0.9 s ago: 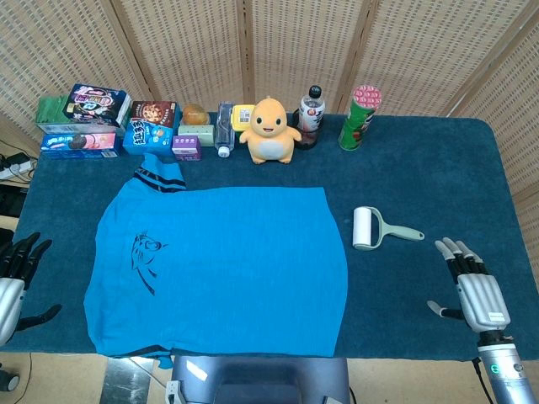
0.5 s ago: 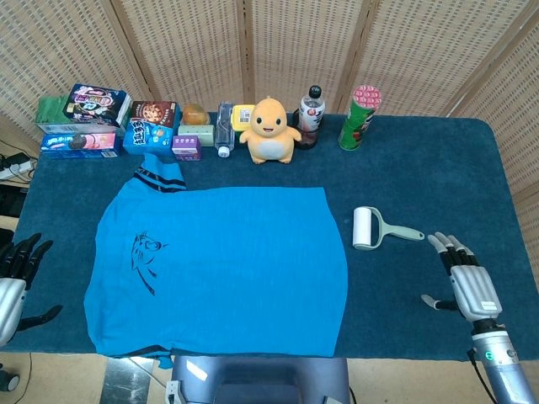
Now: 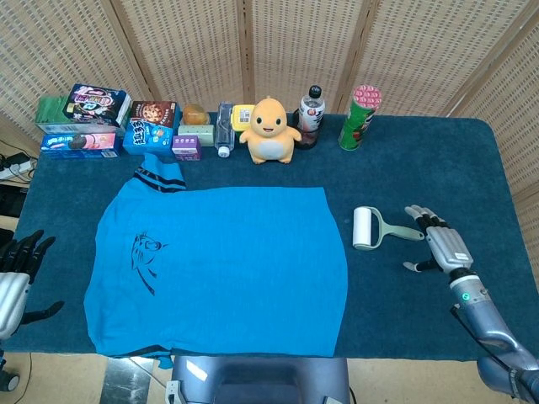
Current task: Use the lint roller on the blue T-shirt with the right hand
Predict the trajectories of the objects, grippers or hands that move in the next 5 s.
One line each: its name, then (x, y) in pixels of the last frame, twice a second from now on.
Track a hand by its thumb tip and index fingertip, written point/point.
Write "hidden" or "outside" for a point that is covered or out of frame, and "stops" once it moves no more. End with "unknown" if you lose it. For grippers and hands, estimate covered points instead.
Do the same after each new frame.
lint roller with pale green handle: (382, 230) (382, 230) (382, 228) (368, 225) (321, 223) (286, 229) (286, 244) (307, 242) (329, 240) (322, 243) (292, 249)
right robot hand: (404, 264)/(406, 209) (389, 258)/(387, 211) (389, 235)/(386, 216) (376, 232)/(372, 216) (328, 231)/(319, 212) (292, 237)/(280, 218) (286, 248)/(279, 233) (307, 247)/(300, 232) (330, 244)/(323, 229) (321, 247)/(314, 232) (290, 253)/(283, 238)

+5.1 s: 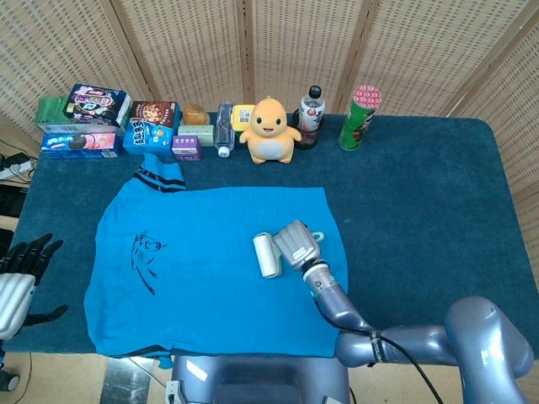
lint roller with pale green handle: (285, 250) (277, 259) (323, 249) (354, 244) (323, 239) (272, 261) (277, 270) (318, 252) (356, 233) (378, 217) (393, 229)
left robot hand: (67, 306)/(62, 242) (67, 307)/(63, 242) (70, 307)/(67, 243) (72, 309)/(71, 244) (71, 308)/(68, 244) (70, 309)/(67, 244) (70, 309)/(67, 244) (72, 310)/(72, 245) stops
right robot hand: (283, 254)/(275, 239) (275, 263)/(268, 249) (321, 253)/(314, 238) (349, 247)/(342, 232) (323, 242)/(313, 224) (271, 263)/(263, 247) (275, 273)/(266, 257) (316, 257)/(307, 241) (354, 237)/(345, 217) (384, 221)/(374, 199) (392, 242)/(382, 198)

